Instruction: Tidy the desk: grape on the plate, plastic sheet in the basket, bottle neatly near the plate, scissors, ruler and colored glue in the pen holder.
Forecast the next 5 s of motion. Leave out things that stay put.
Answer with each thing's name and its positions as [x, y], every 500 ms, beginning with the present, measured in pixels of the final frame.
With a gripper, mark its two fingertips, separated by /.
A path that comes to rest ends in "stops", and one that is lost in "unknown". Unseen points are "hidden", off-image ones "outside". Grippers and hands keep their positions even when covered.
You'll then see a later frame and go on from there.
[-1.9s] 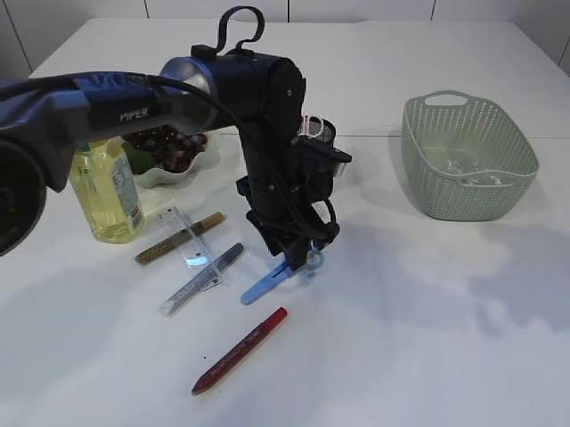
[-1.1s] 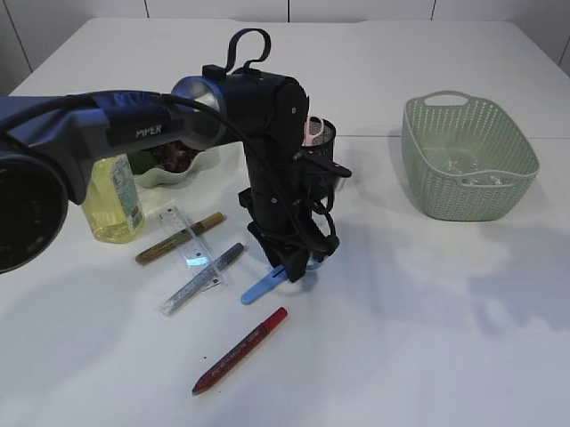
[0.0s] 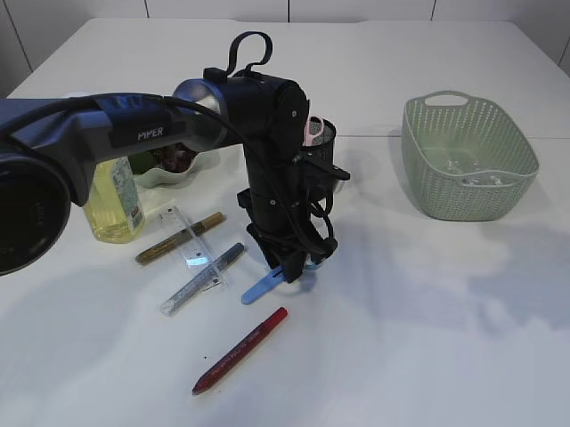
blue scissors: [283, 275] [283, 275] [282, 274] [281, 274] [281, 274] [282, 273] [285, 271] [288, 265] [288, 252] [280, 251] [272, 249]
robot's left gripper: [281, 265]/[295, 276] [280, 265]/[293, 275] [281, 265]/[290, 273] [281, 265]/[290, 273] [281, 265]/[290, 273] [280, 266]/[291, 273] [281, 265]/[292, 271] [286, 255]/[297, 261] [288, 247]/[300, 253] [286, 243]/[298, 249] [268, 247]/[280, 253]

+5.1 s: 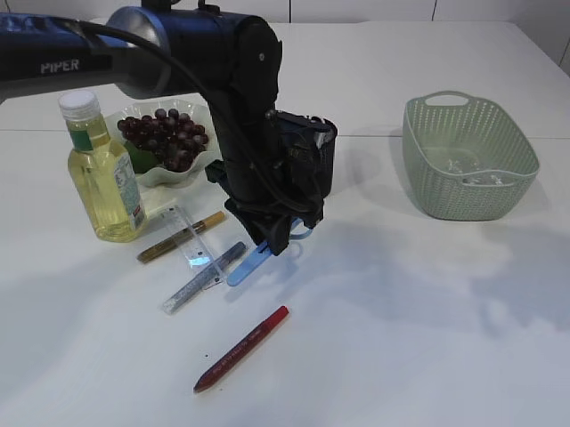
blue scissors: [271, 247] [278, 223] [292, 192] [308, 151] [322, 94] [310, 57] [321, 60] [313, 76] [313, 95] [313, 101] [309, 145]
robot's left gripper: [268, 240]/[280, 247] [272, 214]/[285, 220] [286, 194]/[298, 199] [303, 153]/[315, 158] [323, 81]/[336, 86] [306, 56]/[320, 60] [320, 60]/[333, 64] [310, 75]/[322, 78] [310, 92]/[322, 96] [309, 96]/[322, 100] [308, 99]/[322, 103]

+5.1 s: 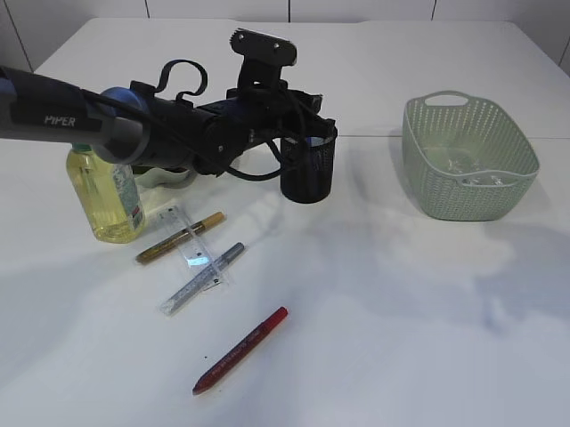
robot's left gripper: [307, 100]/[322, 104] [296, 71]/[313, 75] outside/[276, 1] outside outside/[27, 51] outside/[22, 50] outside/[16, 50] outside/[12, 50] stops
robot's right gripper: outside outside [523, 247]/[568, 264] [390, 186]/[432, 193] [277, 199]/[318, 202] [256, 210]/[295, 207] [199, 204]/[238, 200] [189, 227]/[227, 220] [167, 227]/[205, 218] [168, 244]/[204, 233] [168, 248]/[203, 236]

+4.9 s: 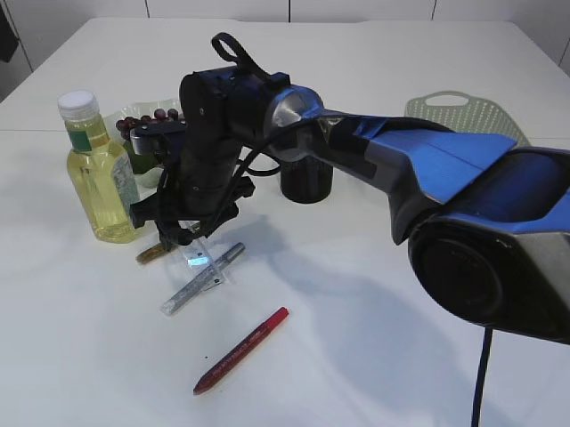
clear plastic ruler: [192, 248] [192, 248] [192, 248] [193, 248] [194, 247] [196, 246] [196, 246] [197, 248] [195, 241] [194, 232] [193, 219]
robot's right gripper: [165, 242]/[201, 230] [171, 256]/[206, 244] [174, 257]/[209, 244] [177, 260]/[211, 247] [177, 260]/[211, 247] [184, 258]/[205, 249] [184, 258]/[205, 250] [186, 260]/[207, 252] [183, 248]/[204, 240] [186, 248]/[207, 239] [189, 239]/[210, 231]

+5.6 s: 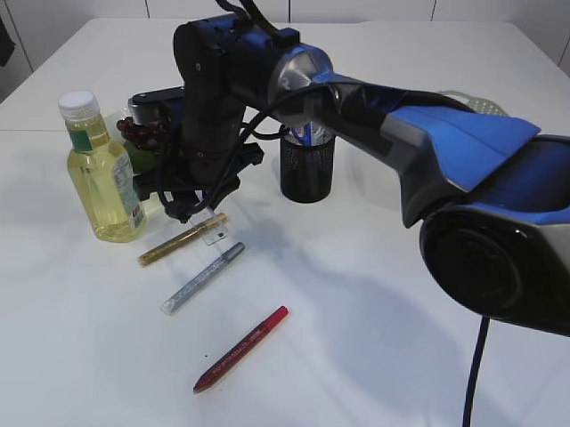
clear plastic ruler: [191, 204] [212, 209] [217, 202] [269, 213] [285, 141] [305, 74] [311, 59] [302, 65] [307, 65] [304, 68] [305, 73]
robot's right gripper: [183, 213]/[205, 205] [205, 224]/[227, 215] [211, 214]/[233, 204] [263, 230]/[286, 217] [277, 156]/[300, 143] [309, 72]/[331, 63] [293, 71]/[313, 62] [294, 69]/[313, 63] [300, 71]/[320, 64] [297, 80]/[316, 74] [299, 87]/[318, 81]

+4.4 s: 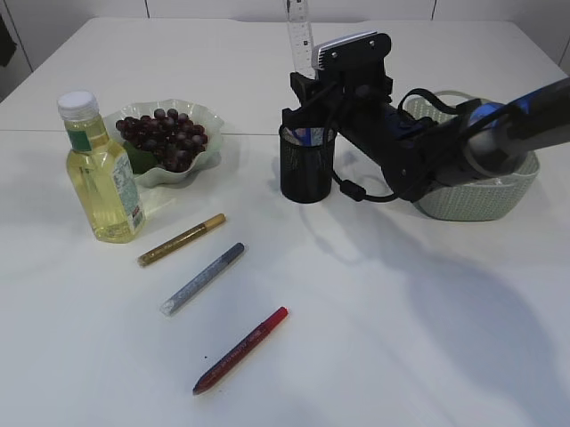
clear plastic ruler: [304, 68] [305, 72] [306, 79] [306, 87] [304, 102] [299, 133] [297, 144] stops
robot's left gripper: outside/[6, 54] outside/[6, 54] outside/[7, 54] outside/[11, 55] outside/[14, 55] outside/[14, 55] outside/[14, 55] outside/[14, 56] [44, 83]/[69, 94] [117, 160]/[134, 173] [152, 201]/[163, 216]
robot's right gripper: [297, 81]/[316, 74] [298, 86]/[317, 80] [300, 90]/[318, 84] [298, 94]/[317, 88] [297, 107]/[316, 101] [296, 109]/[317, 104] [303, 98]/[325, 95] [378, 28]/[409, 32] [434, 132]/[471, 135] [449, 166]/[488, 166] [445, 168]/[483, 168]

